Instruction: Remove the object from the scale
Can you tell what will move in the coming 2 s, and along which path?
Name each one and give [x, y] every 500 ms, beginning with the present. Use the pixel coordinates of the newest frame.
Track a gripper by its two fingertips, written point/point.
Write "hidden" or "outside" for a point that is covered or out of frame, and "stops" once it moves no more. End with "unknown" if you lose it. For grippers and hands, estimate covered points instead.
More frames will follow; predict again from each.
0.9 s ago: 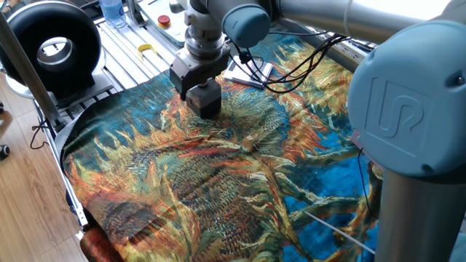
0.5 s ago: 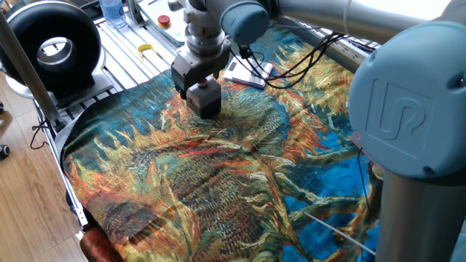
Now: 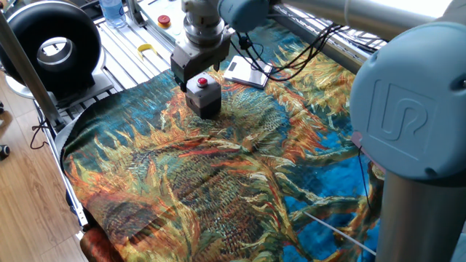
gripper: [187, 87]/[213, 72] [187, 77]/[213, 62] [205, 60]/[207, 59] [211, 51]/[214, 50] [215, 45]/[217, 44]

